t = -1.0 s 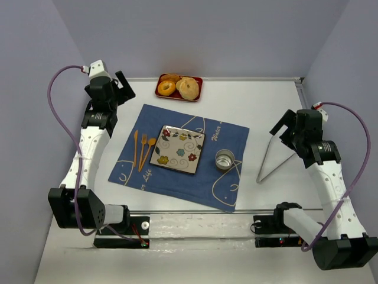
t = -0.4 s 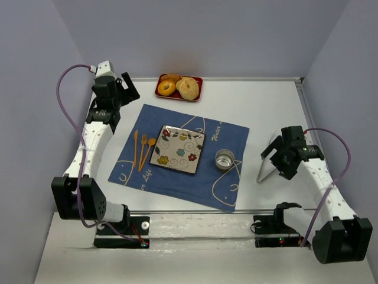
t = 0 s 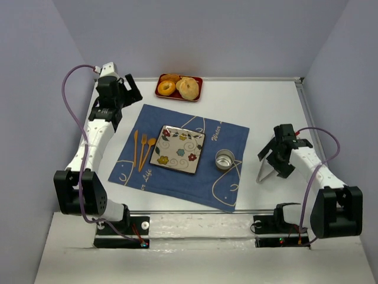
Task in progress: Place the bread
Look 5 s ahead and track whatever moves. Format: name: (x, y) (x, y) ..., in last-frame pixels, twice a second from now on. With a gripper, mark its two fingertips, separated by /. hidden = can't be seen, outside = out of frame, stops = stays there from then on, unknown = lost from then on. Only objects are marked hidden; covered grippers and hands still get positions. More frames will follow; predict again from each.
metal tongs: (275, 157) (271, 156) (272, 137) (238, 96) (198, 92) (193, 93) (193, 96) (198, 94) (198, 104) (190, 138) (193, 151)
large tan bagel: (189, 89) (189, 89) (189, 89) (189, 89) (189, 89) (189, 89) (190, 88) (193, 88) hidden (171, 135) (173, 145)
robot's left gripper: (119, 97)/(138, 91) (121, 96)/(140, 89) (119, 90)/(138, 84) (122, 98)/(141, 90) (119, 107)/(137, 97) (119, 109)/(136, 99) (119, 109)/(137, 99) (118, 110)/(136, 100) (118, 109)/(136, 99) (119, 109)/(137, 99) (122, 111)/(140, 101)
robot's right gripper: (263, 160)/(279, 174) (261, 157)/(276, 168) (265, 151)/(270, 154) (238, 98)/(244, 98) (197, 96)/(204, 94) (190, 97)/(202, 94) (188, 103)/(201, 100) (196, 101)/(201, 99) (203, 92)/(209, 90) (195, 144)/(199, 139) (194, 156)/(203, 146)

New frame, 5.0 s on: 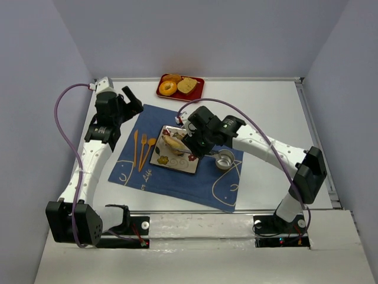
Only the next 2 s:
metal tongs: (194, 150) (186, 154) (235, 114) (273, 120) (273, 127)
large tan bagel: (174, 144) (167, 152) stops
robot's right gripper: (195, 155)/(202, 146) (190, 160)/(199, 148) (222, 119)/(232, 116) (273, 122)/(286, 126) (268, 127)/(286, 134)

